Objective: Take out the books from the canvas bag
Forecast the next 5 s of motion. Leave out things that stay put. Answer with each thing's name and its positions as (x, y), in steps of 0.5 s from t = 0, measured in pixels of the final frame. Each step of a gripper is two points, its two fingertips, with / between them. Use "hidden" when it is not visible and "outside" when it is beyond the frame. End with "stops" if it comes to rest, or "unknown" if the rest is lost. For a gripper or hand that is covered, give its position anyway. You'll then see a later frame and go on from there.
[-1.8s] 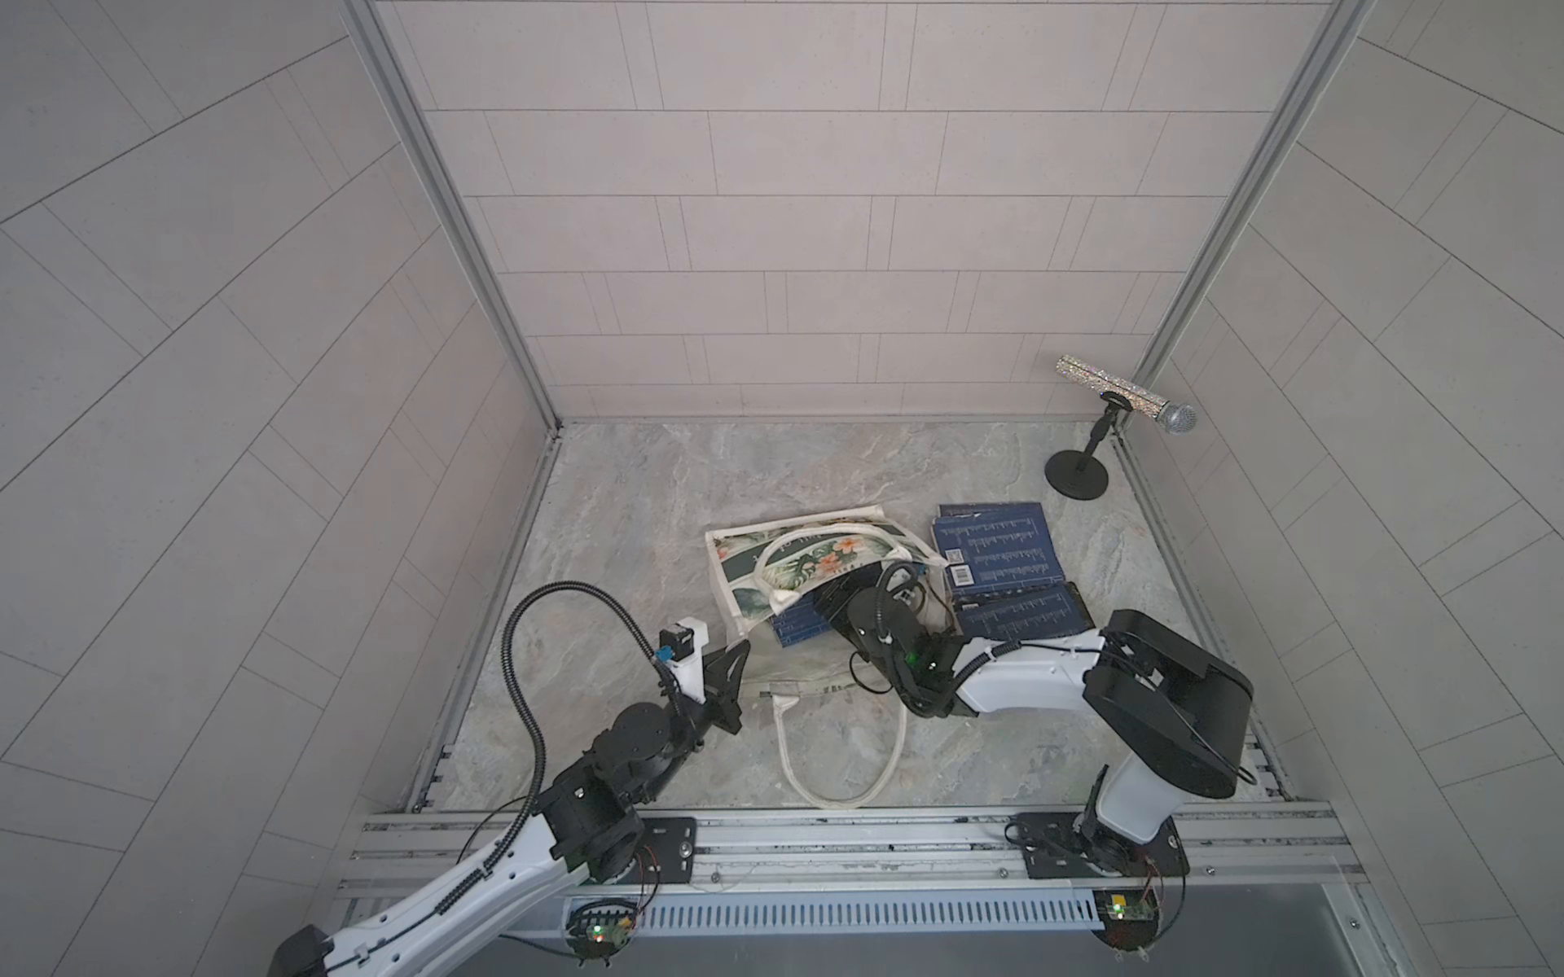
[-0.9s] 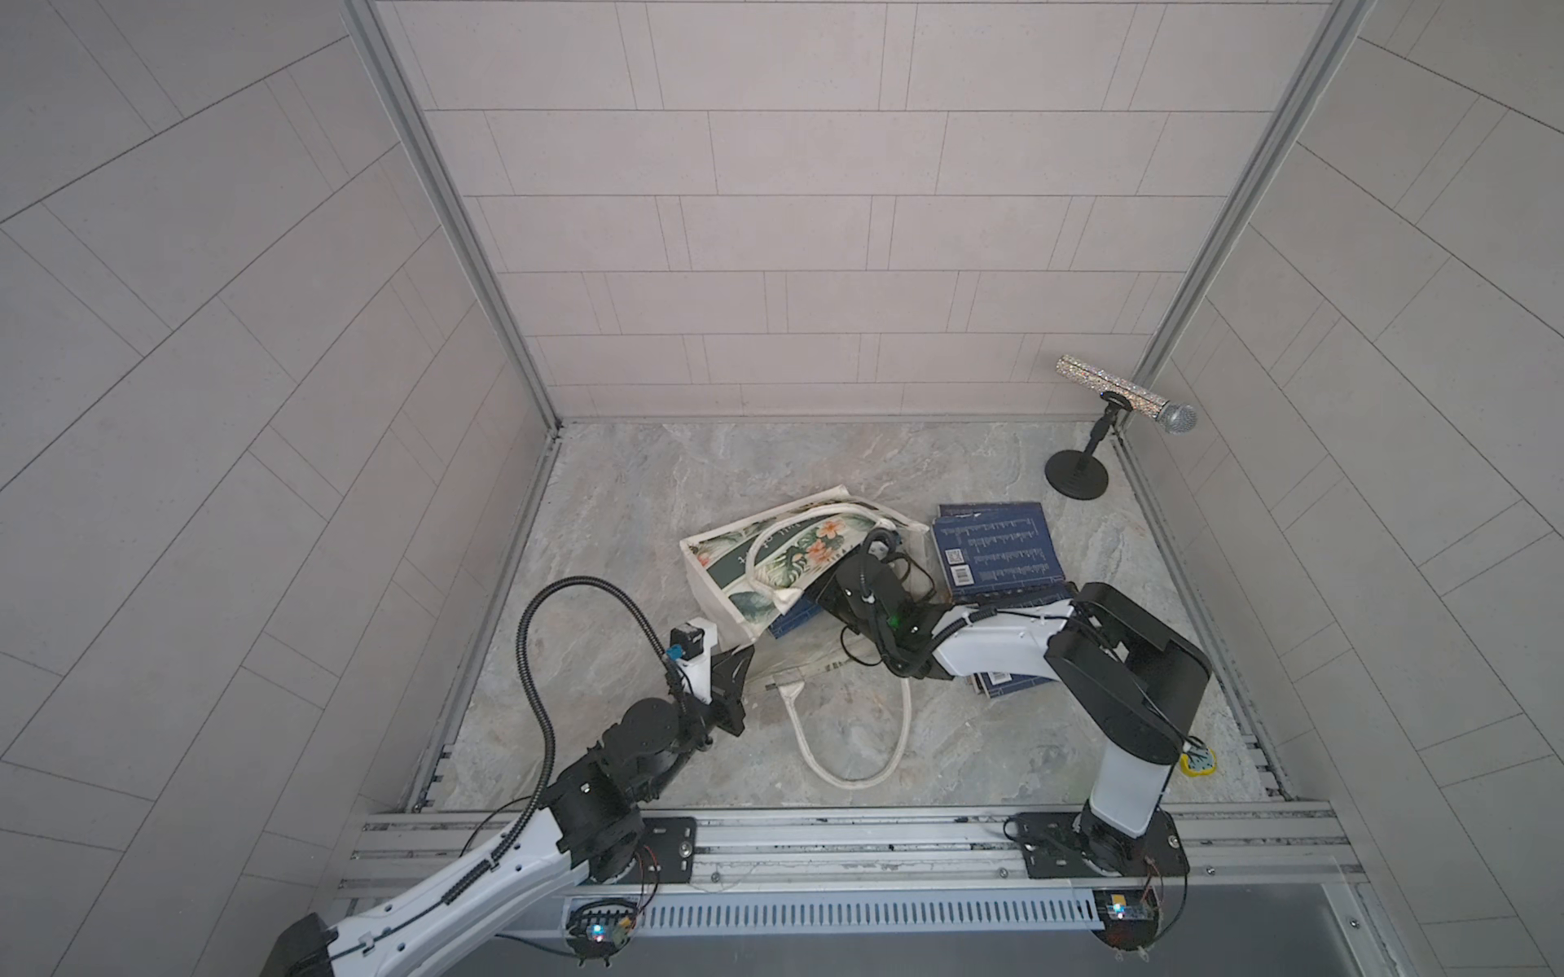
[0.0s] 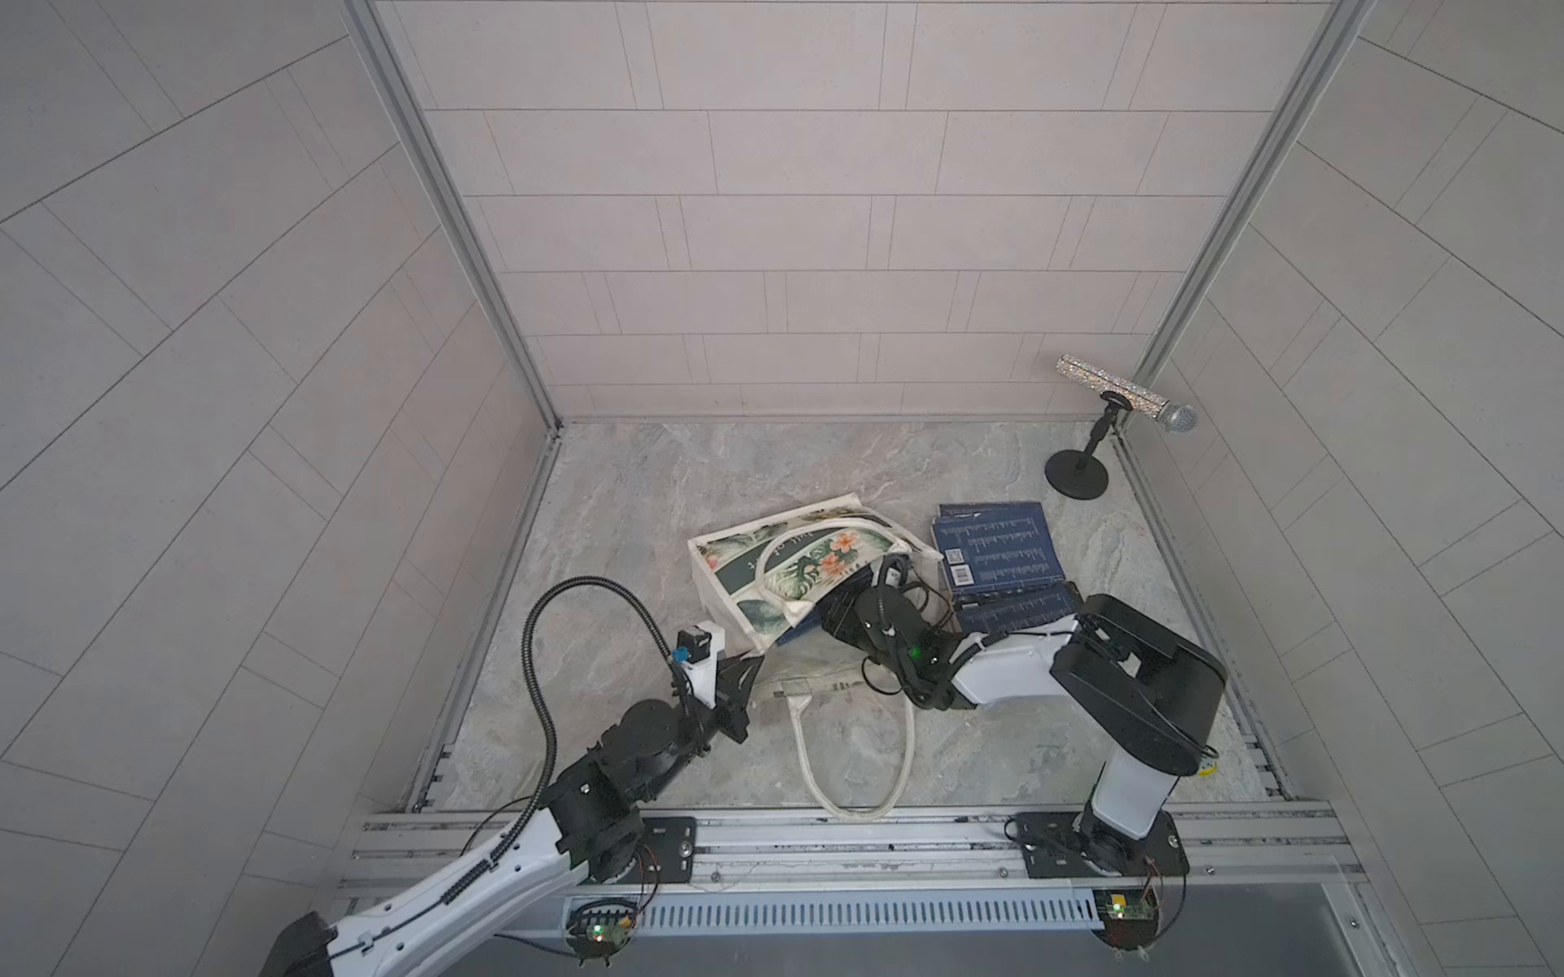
floral canvas tote bag: (811, 603) (809, 603) (802, 594) (802, 594) (801, 593) (799, 589) (799, 589) (796, 589) stops
right gripper: (802, 598)/(824, 579) (797, 603)/(819, 584) (789, 596)/(811, 576) (792, 591)/(814, 572) (791, 585)/(813, 566) (791, 581)/(813, 562) (799, 581)/(821, 562) (797, 581)/(819, 562) (792, 583)/(813, 563) (780, 588)/(800, 567) (775, 584)/(795, 562)

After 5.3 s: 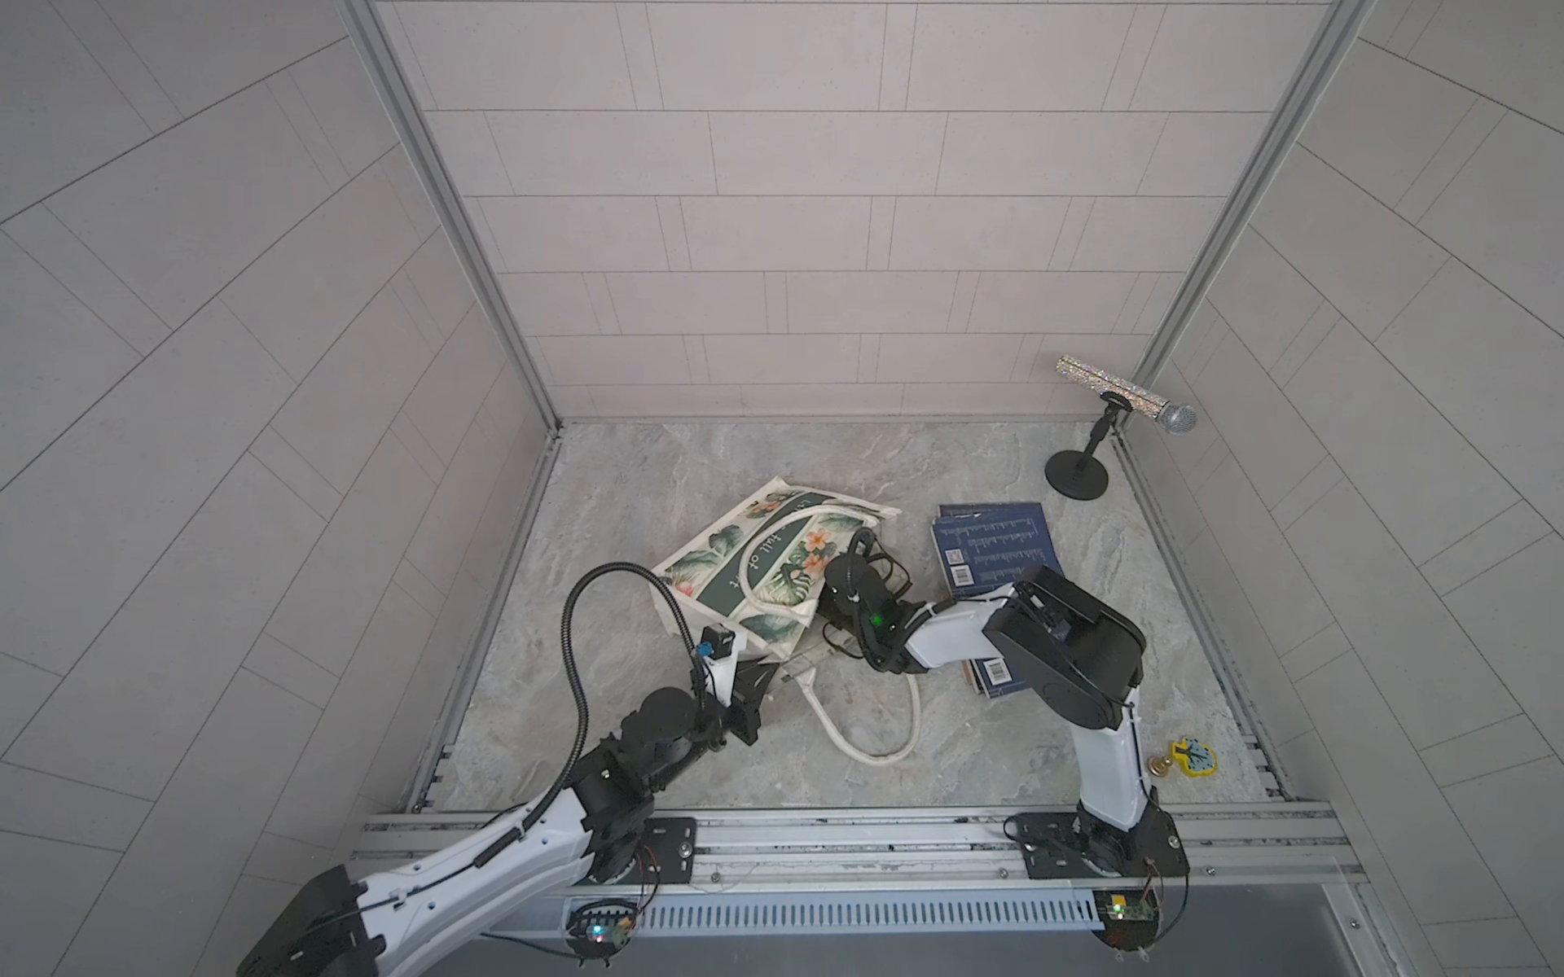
floral canvas tote bag: (782, 581) (806, 601) (816, 608) (817, 611) (818, 614) (822, 620) stops
dark blue book: hidden (802, 584) (814, 594) (818, 596) (822, 598) (827, 604) (836, 617) stops
left gripper: (779, 662)/(770, 662) (762, 652)/(753, 647) (760, 630)/(750, 637) (813, 624)/(802, 623) (866, 618)/(854, 609) (899, 618)/(890, 608) (882, 584)/(874, 575) (858, 566)/(851, 559) (847, 578)/(840, 570) (835, 589)/(828, 582) (829, 592)/(822, 585)
right gripper: (779, 574)/(799, 552) (814, 601)/(833, 581) (814, 608)/(828, 591) (827, 611)/(842, 594) (840, 614)/(855, 597) (854, 624)/(869, 607) (844, 645)/(860, 625) (832, 644)/(849, 623) (829, 627)/(848, 608) stops

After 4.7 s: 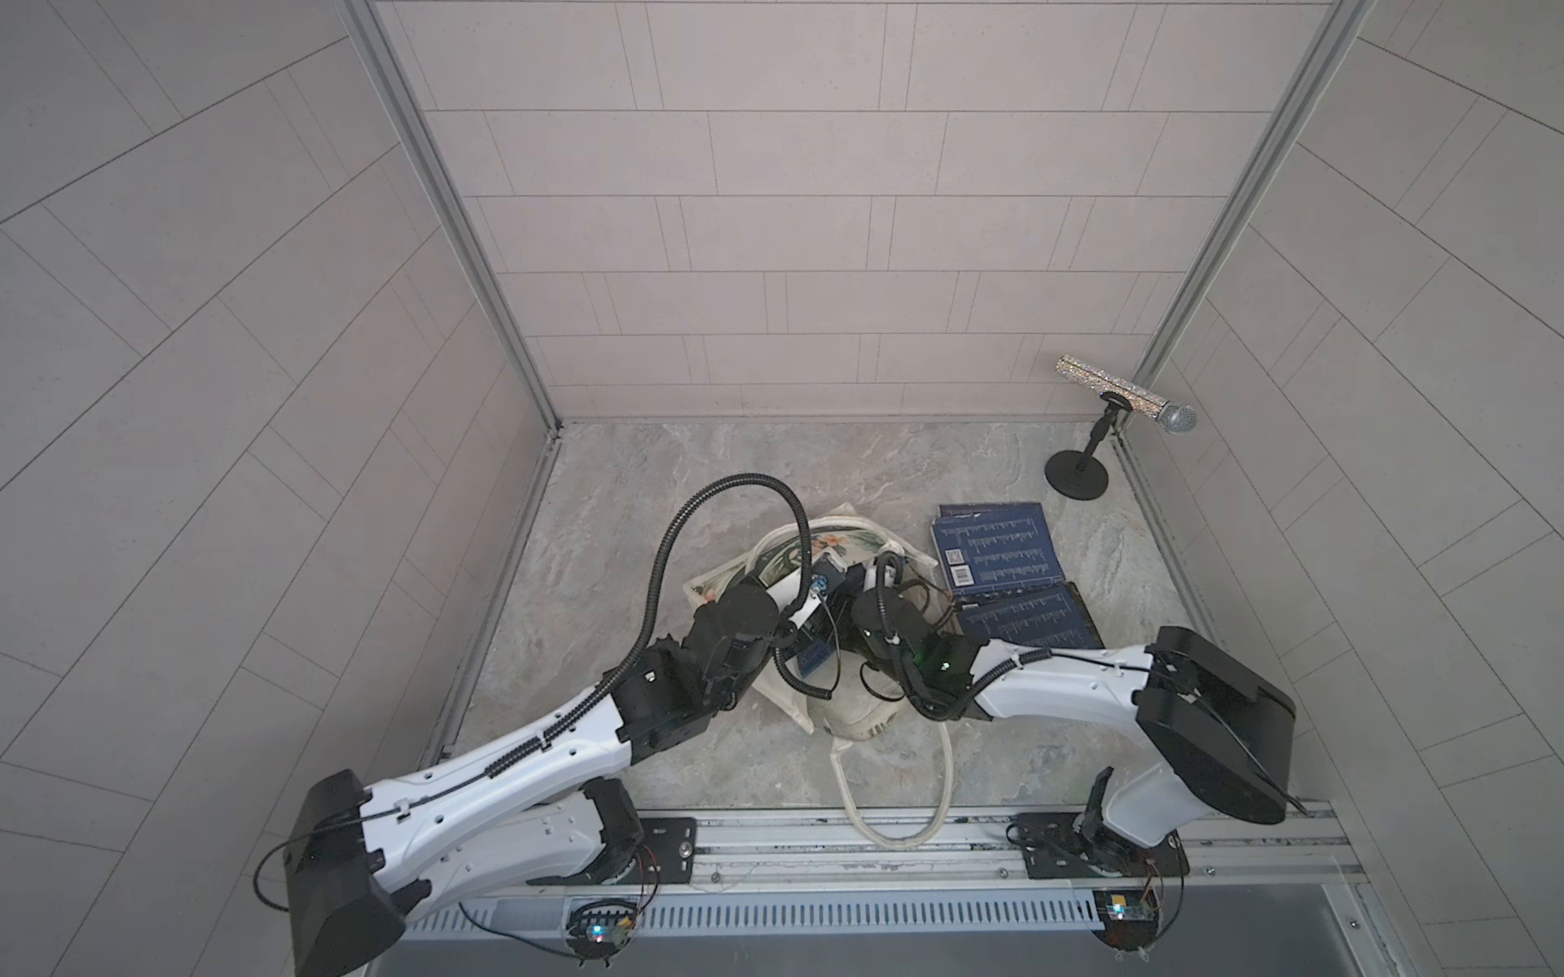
right gripper: (826, 603)/(845, 586) (830, 629)/(849, 612) (833, 655)/(853, 637) (820, 645)/(840, 627) (816, 635)/(834, 618) (822, 625)/(839, 608) (827, 637)/(844, 621) (835, 648)/(854, 633) (817, 649)/(835, 633) (824, 641)/(837, 627) (838, 634)/(848, 621)

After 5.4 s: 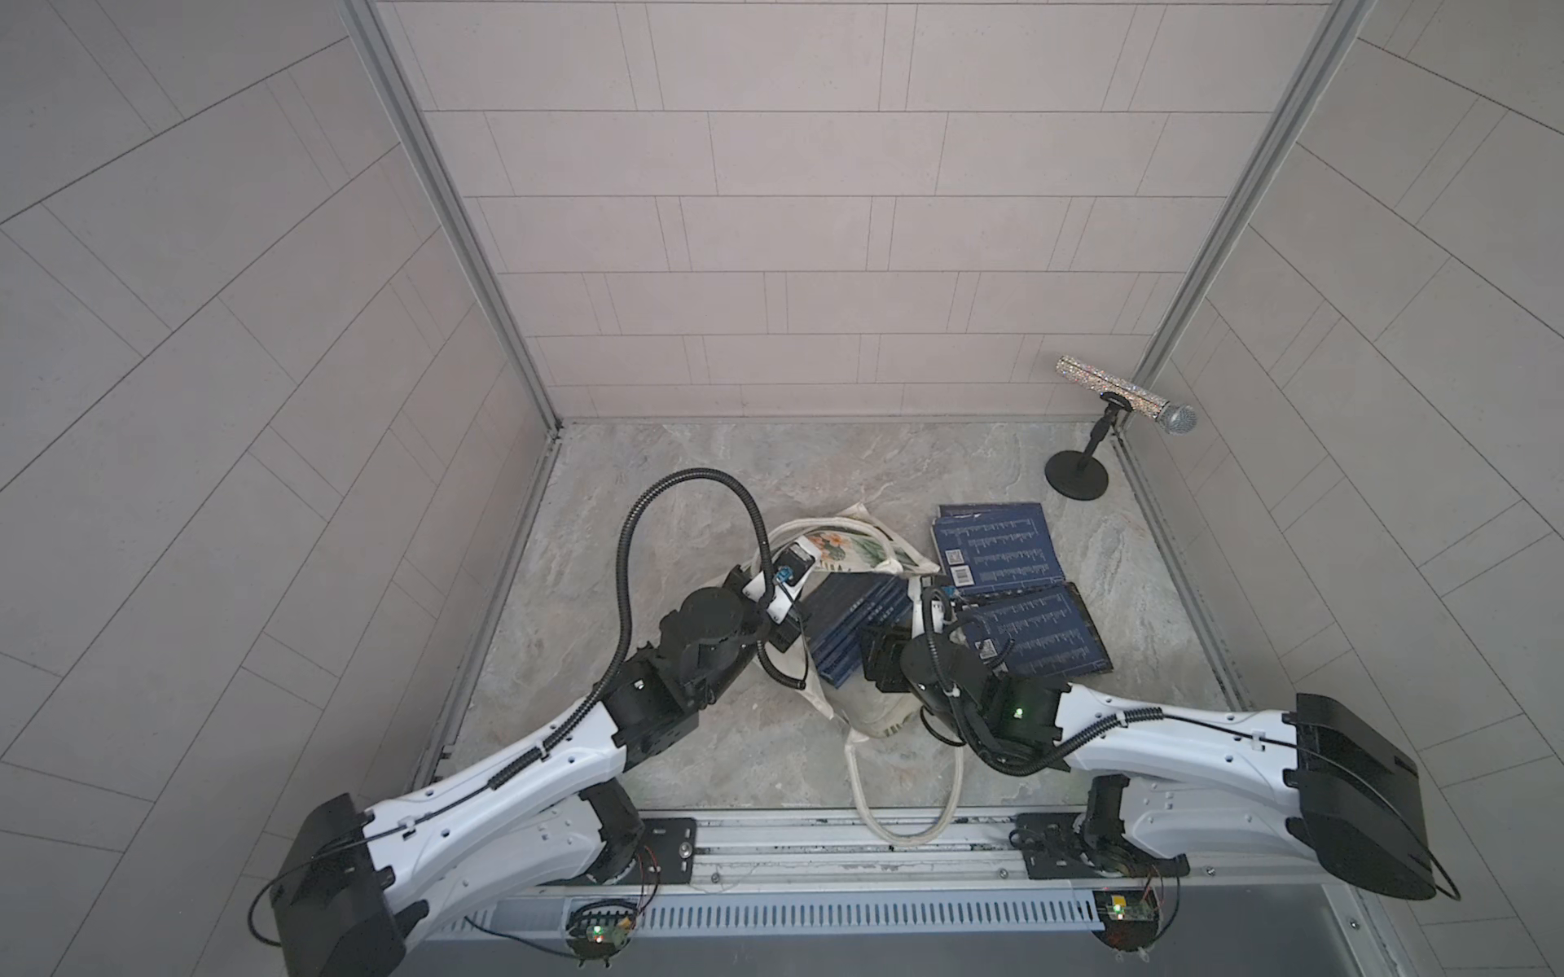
floral canvas tote bag: (845, 625) (811, 611) (806, 609) (802, 608) (804, 613) stops
dark blue book: (855, 623) (831, 625) (824, 627) (816, 628) (828, 633) (841, 663) (909, 630) (1017, 569) (1043, 601) (1041, 620) (1031, 633)
right gripper: (858, 637)/(868, 625) (860, 647)/(870, 637) (842, 646)/(852, 636) (824, 645)/(833, 635) (843, 647)/(853, 637) (855, 675)/(864, 665) (918, 647)/(926, 637) (1018, 595)/(1026, 585) (1041, 622)/(1051, 612) (1041, 637)/(1051, 628) (1031, 647)/(1048, 637)

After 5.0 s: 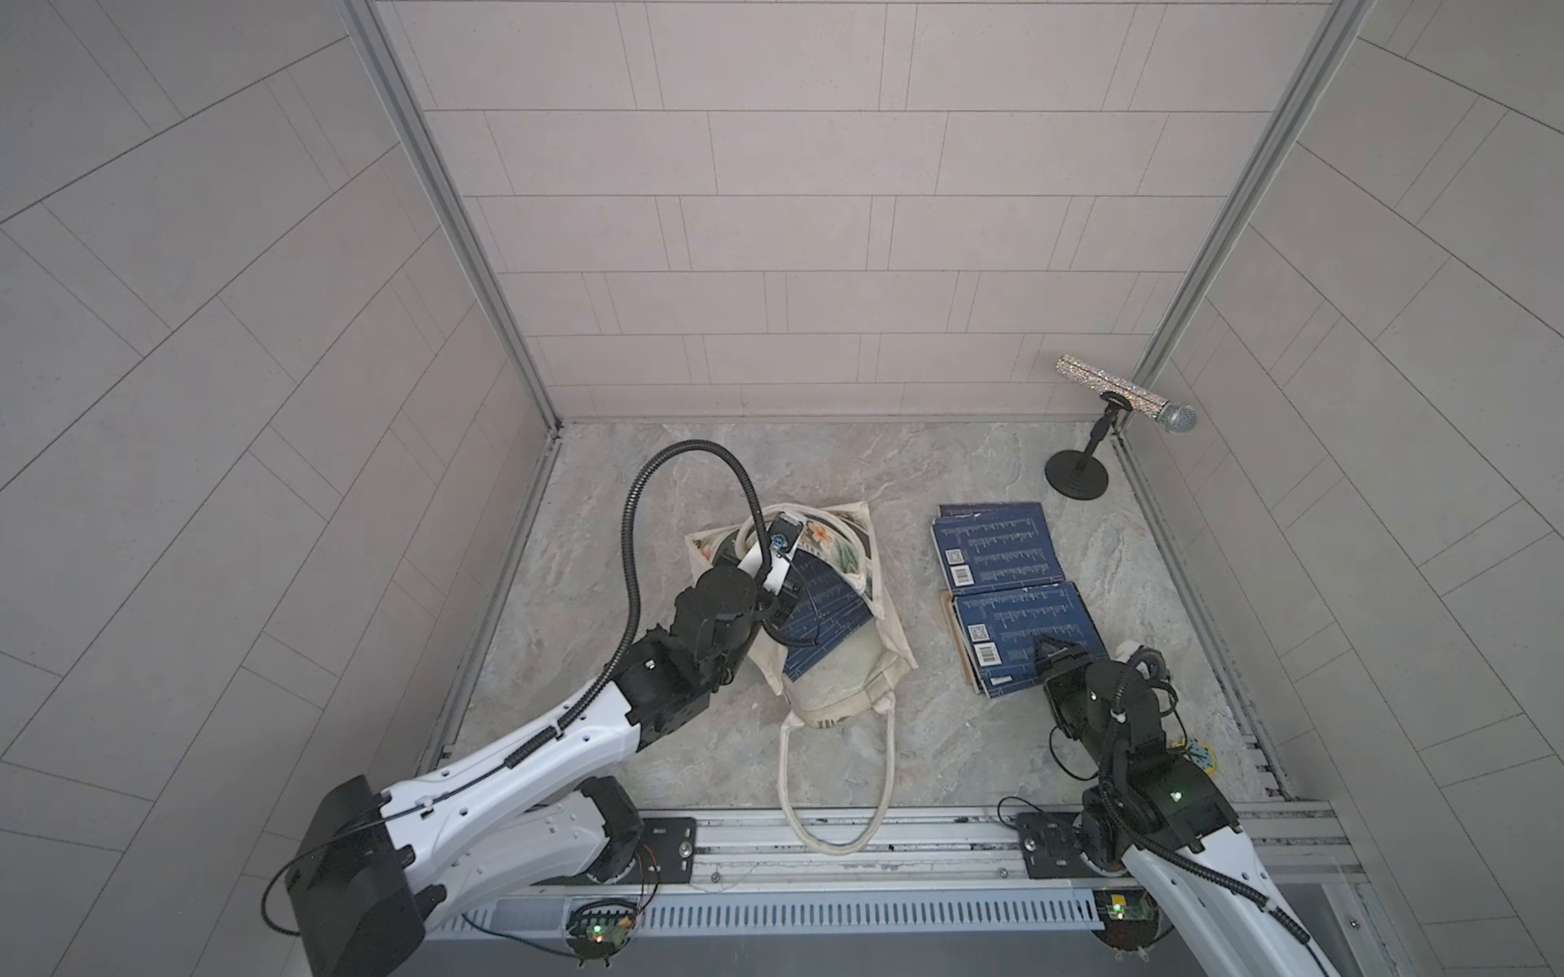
left gripper: (804, 552)/(797, 545) (804, 552)/(797, 545) (789, 552)/(782, 545) (779, 557)/(772, 550) (776, 558)/(769, 551) (773, 559)/(765, 552) (770, 559)/(762, 552) (772, 559)/(765, 552) stops
right gripper: (1031, 647)/(1048, 637) (1051, 650)/(1068, 630) (1007, 630)/(1019, 606) (889, 745)/(872, 684) (839, 745)/(828, 688) (810, 733)/(804, 682) (805, 711)/(804, 665) (789, 718)/(788, 671) (784, 743)/(774, 689) (807, 740)/(792, 685) (822, 753)/(800, 698)

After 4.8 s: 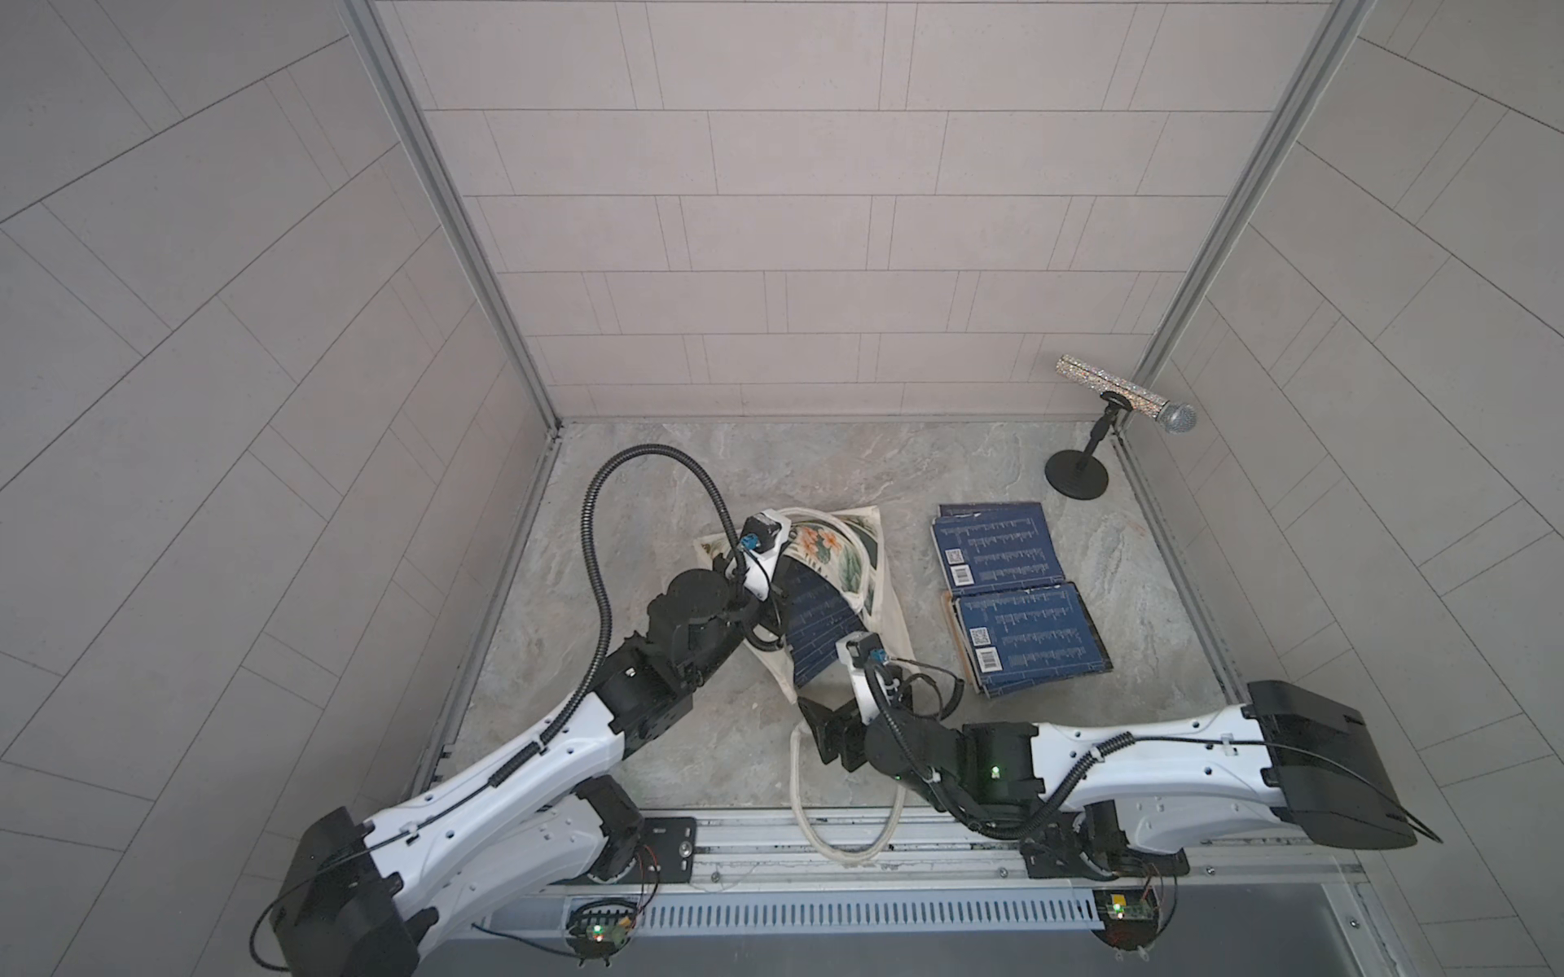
dark blue book: (809, 618) (809, 618) (820, 623) (829, 624) (836, 622) (838, 616) (845, 618) (845, 623) (838, 622) stops
right gripper: (824, 757)/(799, 699) (819, 747)/(802, 696) (826, 709)/(820, 659) (832, 682)/(832, 635) (836, 671)/(836, 629) (836, 652)/(836, 620) (844, 644)/(847, 624) (855, 665)/(858, 640) (850, 678)/(854, 649) (837, 681)/(844, 652) (826, 684)/(836, 655)

